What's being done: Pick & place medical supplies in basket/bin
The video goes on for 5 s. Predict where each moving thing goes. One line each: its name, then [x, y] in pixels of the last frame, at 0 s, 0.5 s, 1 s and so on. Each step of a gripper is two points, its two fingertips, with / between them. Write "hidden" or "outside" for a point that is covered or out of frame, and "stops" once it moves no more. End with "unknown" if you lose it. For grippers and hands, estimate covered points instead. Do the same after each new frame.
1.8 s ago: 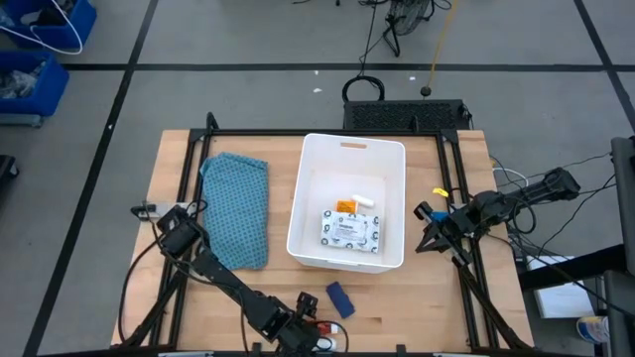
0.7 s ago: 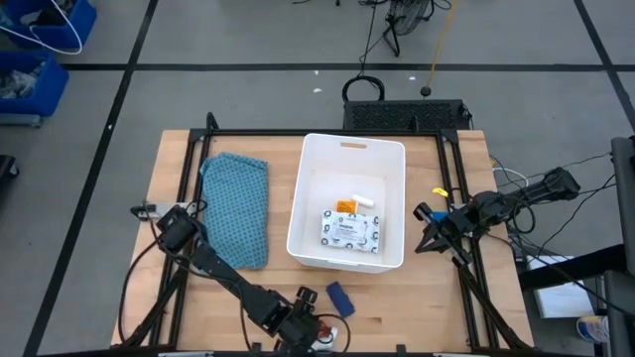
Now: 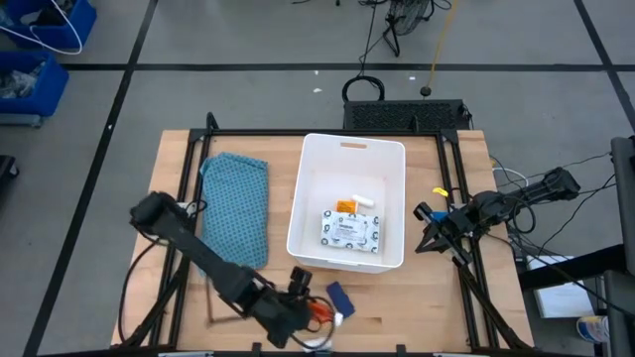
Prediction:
red bottle with white cap: [322, 313] [293, 255] [274, 209] [279, 195] [308, 179] [353, 173] [370, 197] [368, 209] stops
robot's left gripper: [317, 301]/[311, 316] [293, 246]/[290, 265] [273, 194]/[271, 212] [280, 200]/[279, 217] [302, 167]/[303, 184] [356, 164]/[354, 179] [364, 197]/[363, 209] [359, 207]/[358, 218] [357, 205]/[355, 219] [360, 194]/[357, 215] [323, 174]/[322, 185]

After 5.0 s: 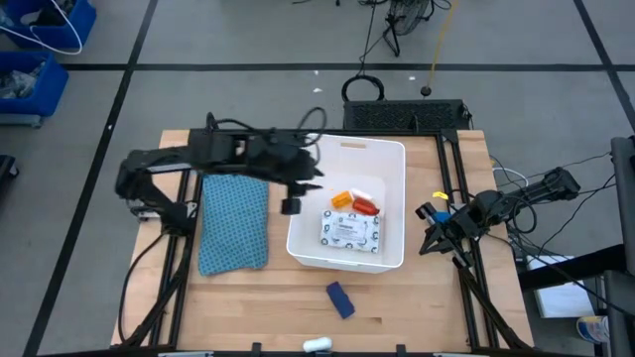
robot's left gripper: [323, 174]/[322, 185] [296, 199]/[296, 199] [290, 208]/[290, 208] [281, 214]/[281, 214] [279, 209]/[279, 209] [278, 215]/[278, 216] stops
robot's right gripper: [421, 253]/[421, 253] [421, 253]/[421, 253] [420, 253]/[420, 253] [418, 254]/[418, 254] [418, 252]/[418, 252] [432, 212]/[432, 212] [432, 215]/[434, 201] [432, 222]/[439, 206] [427, 214]/[437, 200] [445, 223]/[449, 207] [433, 220]/[442, 208]

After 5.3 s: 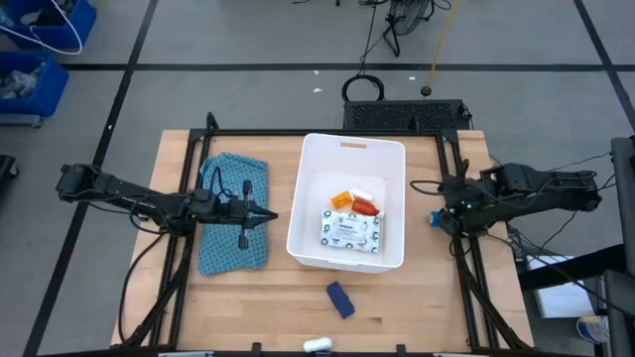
red bottle with white cap: [368, 208] [368, 208] [368, 208] [368, 208] [368, 208] [365, 207] [356, 204] stops
white plastic bin: [348, 202] [348, 202] [348, 202] [348, 202] [348, 202] [345, 201] [335, 199] [334, 198] [334, 198] [336, 200] [339, 201]
patterned white wipes pack: [350, 231] [350, 231] [350, 231] [350, 231] [350, 231] [347, 230] [339, 227] [337, 226] [337, 226] [339, 227] [342, 228]
orange pill bottle: [342, 199] [342, 199] [342, 199] [342, 199] [342, 199] [339, 198] [329, 195] stops
white gauze roll: [361, 195] [361, 195] [361, 195] [361, 195] [361, 195] [358, 194] [349, 190] stops
robot's left gripper: [278, 215]/[278, 217] [278, 215]/[278, 217] [278, 215]/[278, 217] [278, 215]/[278, 217] [278, 215]/[278, 217] [278, 214]/[278, 216] [278, 214]/[278, 216] [278, 205]/[278, 207] [271, 213]/[271, 215] [282, 254]/[282, 256] [289, 254]/[288, 256]
robot's right gripper: [435, 220]/[445, 209] [429, 210]/[433, 202] [421, 210]/[423, 204] [425, 222]/[425, 221] [415, 222]/[415, 222] [395, 213]/[395, 213] [384, 203]/[384, 203] [395, 195]/[395, 195] [412, 214]/[412, 214] [405, 248]/[405, 248] [411, 283]/[411, 283]

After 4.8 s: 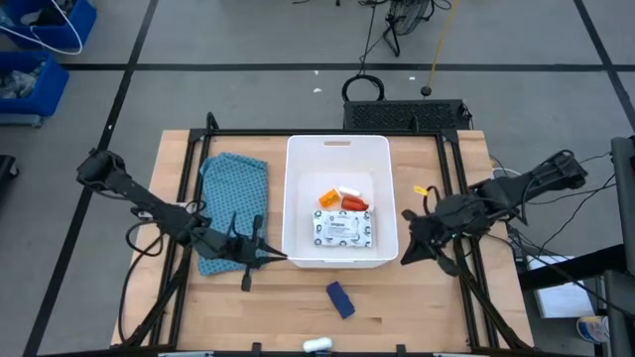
red bottle with white cap: [357, 204] [357, 204] [352, 204] [344, 188] [343, 187] [343, 187] [343, 187] [343, 187] [341, 187] stops
white plastic bin: [339, 201] [339, 201] [331, 199] [321, 183] [321, 182] [321, 182] [321, 182] [321, 182] [319, 182] stops
patterned white wipes pack: [342, 228] [342, 228] [335, 227] [328, 211] [327, 210] [327, 210] [327, 210] [327, 210] [325, 210] stops
orange pill bottle: [329, 197] [328, 196] [325, 196] [317, 183] [317, 182] [317, 182] [317, 182] [317, 182] [315, 182] stops
white gauze roll: [349, 191] [349, 191] [345, 190] [336, 177] [335, 176] [335, 175] [335, 175] stops
robot's left gripper: [288, 257]/[288, 259] [286, 244]/[286, 247] [280, 240]/[280, 242] [281, 258]/[280, 260] [288, 282]/[288, 284] [288, 281]/[287, 283] stops
robot's right gripper: [403, 264]/[403, 264] [395, 290]/[395, 290] [376, 269]/[376, 269] [368, 243]/[368, 243] [377, 239]/[377, 239] [408, 237]/[408, 237] [425, 227]/[426, 224] [433, 224]/[440, 212] [431, 222]/[439, 210] [437, 222]/[445, 210] [432, 225]/[438, 213]

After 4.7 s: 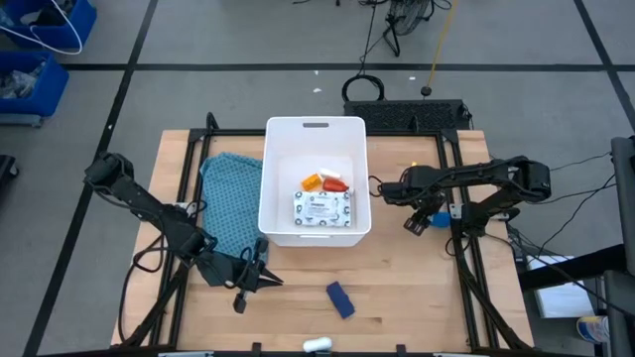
blue bandage roll: [440, 219] [440, 219] [441, 219] [443, 218] [445, 219] [444, 214] [440, 199] hidden [368, 160] [351, 165] [340, 168]
robot's right gripper: [430, 222]/[437, 210] [434, 226]/[442, 212] [433, 228]/[444, 212] [436, 229]/[446, 212] [440, 226]/[446, 216] [442, 220]/[447, 211] [436, 200]/[442, 191] [423, 176]/[431, 167] [375, 167]/[379, 156] [353, 170]/[355, 157] [328, 172]/[328, 160]

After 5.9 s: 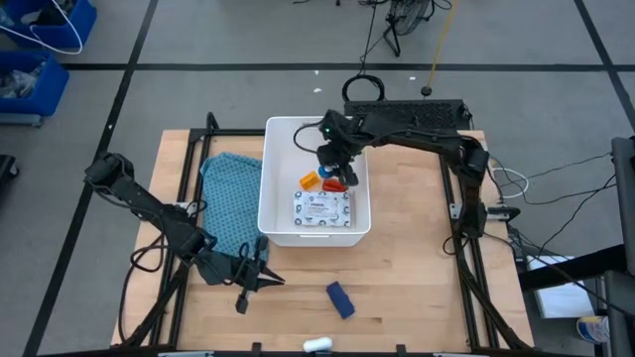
robot's left gripper: [285, 282]/[285, 284] [285, 283]/[284, 285] [284, 284]/[284, 286] [284, 284]/[283, 286] [283, 286]/[282, 288] [283, 284]/[283, 286] [284, 283]/[283, 285] [285, 281]/[285, 283] [285, 281]/[285, 283] [287, 277]/[287, 279] [311, 279]/[311, 281]
robot's right gripper: [328, 175]/[325, 165] [331, 188]/[327, 179] [333, 192]/[330, 184] [334, 191]/[330, 177] [330, 183]/[326, 167] [354, 160]/[352, 148] [412, 164]/[412, 163] [438, 195]/[438, 195] [417, 222]/[417, 222] [408, 231]/[408, 231] [407, 231]/[407, 231]

